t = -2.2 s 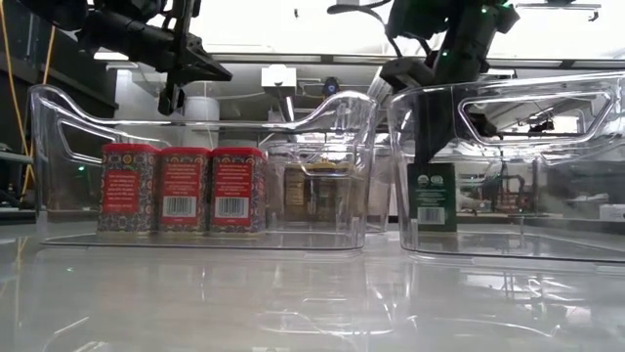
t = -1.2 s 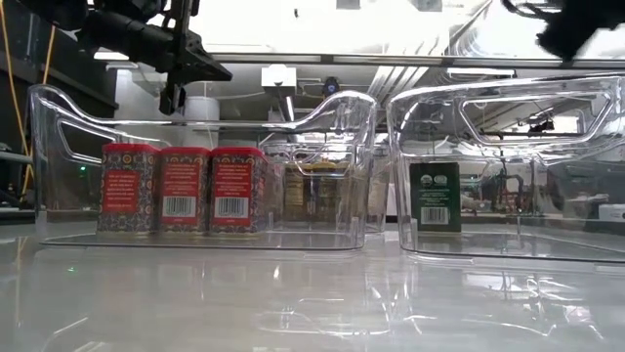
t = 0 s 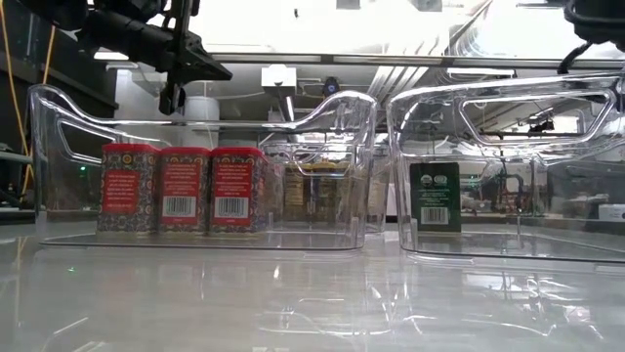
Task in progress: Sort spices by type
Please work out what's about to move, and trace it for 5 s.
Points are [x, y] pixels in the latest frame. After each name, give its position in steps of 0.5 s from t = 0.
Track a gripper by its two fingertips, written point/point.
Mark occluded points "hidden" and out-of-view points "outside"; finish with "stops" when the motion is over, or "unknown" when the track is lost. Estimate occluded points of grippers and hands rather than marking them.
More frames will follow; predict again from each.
green black pepper tin: hidden hidden hidden [465, 92] [458, 159] [439, 187] [436, 181] [442, 198] stops
robot's right gripper: outside outside outside [484, 82]/[485, 96] [456, 156]/[452, 162] [442, 172]/[439, 178] [430, 161]/[428, 167] [438, 162]/[433, 172] [443, 103]/[435, 117] [451, 169]/[451, 169] [428, 181]/[428, 181]

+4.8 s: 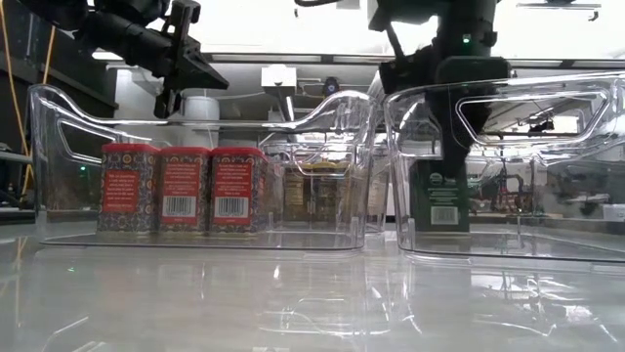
green black pepper tin: [441, 198] [437, 198] [434, 198] [432, 198] [429, 198] stops
robot's left gripper: [228, 87]/[228, 87] [228, 87]/[228, 87] [228, 86]/[228, 86] [228, 87]/[228, 87] [227, 88]/[227, 88] [222, 130]/[223, 128] [225, 173]/[217, 167] [223, 200]/[223, 199] [220, 206]/[220, 206] [211, 211]/[211, 211] [205, 208]/[205, 208]
robot's right gripper: [448, 182]/[448, 182] [429, 181]/[429, 181] [482, 162]/[482, 162] [452, 187]/[452, 187] [470, 160]/[470, 160] [424, 128]/[424, 128] [424, 129]/[424, 129] [422, 129]/[422, 129] [415, 125]/[415, 125] [412, 124]/[412, 124] [406, 129]/[406, 129]

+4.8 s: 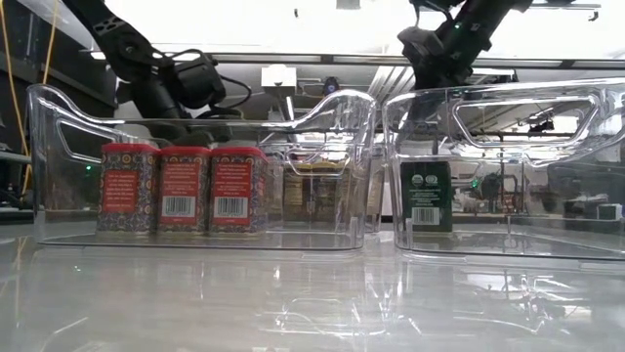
robot's left gripper: [208, 211]/[208, 211] [189, 209]/[189, 209] [168, 213]/[168, 213] [151, 190]/[151, 190] [125, 174]/[125, 174] [91, 207]/[91, 207] [133, 210]/[133, 210] [154, 189]/[154, 189] [183, 145]/[187, 139] [164, 170]/[170, 164] [185, 182]/[193, 182]
robot's right gripper: [407, 122]/[407, 122] [387, 125]/[387, 125] [380, 120]/[380, 120] [370, 109]/[370, 109] [292, 60]/[292, 60] [236, 128]/[236, 128] [229, 159]/[229, 160] [229, 150]/[229, 150] [285, 117]/[285, 117] [333, 115]/[333, 115] [386, 116]/[386, 116]

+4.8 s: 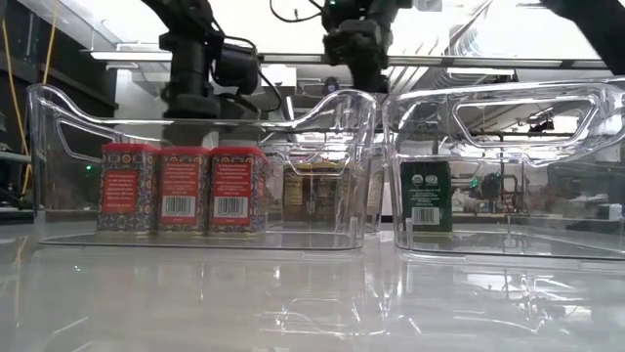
green black pepper tin: hidden hidden hidden hidden [251, 80] [311, 80] [330, 82] [341, 82] [378, 88] [459, 101] [449, 148]
robot's left gripper: [181, 179]/[189, 174] [180, 197]/[186, 196] [170, 220]/[175, 224] [186, 190]/[190, 190] [245, 99]/[250, 93] [304, 95]/[308, 93] [326, 98]/[330, 98] [320, 96]/[325, 97] [240, 107]/[245, 106] [222, 95]/[237, 84] [222, 96]/[236, 86]
robot's right gripper: [354, 109]/[354, 109] [417, 120]/[417, 120] [410, 112]/[410, 112] [403, 108]/[403, 108] [345, 33]/[346, 38] [318, 39]/[330, 77] [323, 60]/[338, 93] [329, 73]/[336, 88] [365, 61]/[372, 75] [452, 45]/[457, 67] [416, 128]/[418, 138]

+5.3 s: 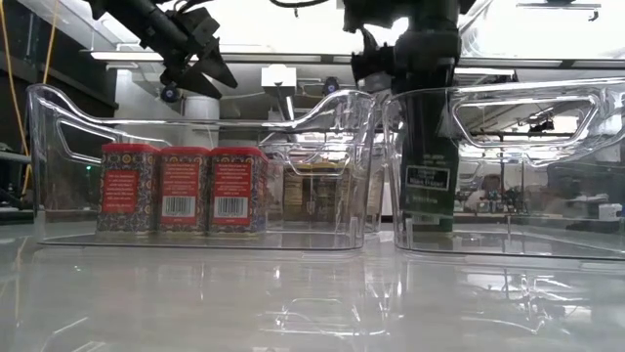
green black pepper tin: [430, 181] [428, 197] stops
robot's left gripper: [222, 96]/[236, 86] [221, 96]/[236, 86] [217, 101]/[231, 92] [207, 111]/[220, 104] [206, 112]/[221, 103] [207, 112]/[220, 103] [96, 115]/[90, 81] outside outside outside outside
robot's right gripper: [413, 162]/[413, 169] [400, 169]/[400, 177] [412, 113]/[404, 126] [475, 173]/[475, 174] [445, 192]/[445, 192] [466, 193]/[466, 193] [438, 157]/[438, 157] [425, 154]/[425, 154] [421, 151]/[421, 151] [415, 148]/[415, 148] [411, 145]/[411, 145]

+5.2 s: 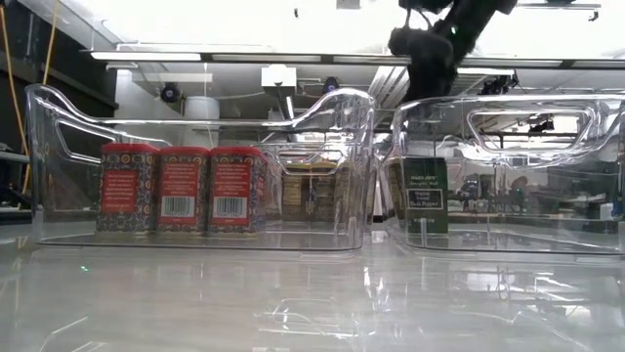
green black pepper tin: [424, 197] [424, 197] [424, 197] [424, 197] [424, 197] [417, 197] [411, 197] hidden hidden hidden hidden
green black pepper tin: hidden [253, 23] [422, 6] [443, 62] [439, 113] [420, 179] [411, 192] stops
clear plastic bin: [511, 176] [511, 176] [511, 176] [511, 176] [511, 176] [494, 175] [481, 175] stops
clear plastic bin: [203, 176] [203, 176] [203, 176] [203, 176] [203, 176] [198, 176] [178, 176] [175, 176] stops
red patterned spice tin: [128, 190] [128, 190] [128, 190] [128, 190] [128, 190] [125, 190] [113, 190] stops
red patterned spice tin: [183, 191] [183, 191] [183, 191] [183, 191] [183, 191] [180, 191] [169, 191] stops
red patterned spice tin: [237, 192] [237, 192] [237, 192] [237, 192] [237, 192] [235, 191] [223, 191] stops
robot's left gripper: outside [238, 27]/[238, 19] [408, 3]/outside [451, 63]/[453, 52] [414, 107]/[415, 97] [399, 180]/[399, 177] [391, 185]/[390, 183] [389, 121]/[390, 109] [303, 103]/[309, 93] [210, 171]/[217, 170] [205, 189]/[205, 189]
robot's right gripper: [400, 125]/[400, 125] [394, 44]/[394, 44] [422, 19]/[422, 19] [432, 36]/[432, 36] [424, 40]/[424, 40] [405, 47]/[405, 47] [429, 2]/[429, 2] [449, 0]/[449, 0] outside [442, 11]/[442, 11] [421, 33]/[421, 33]

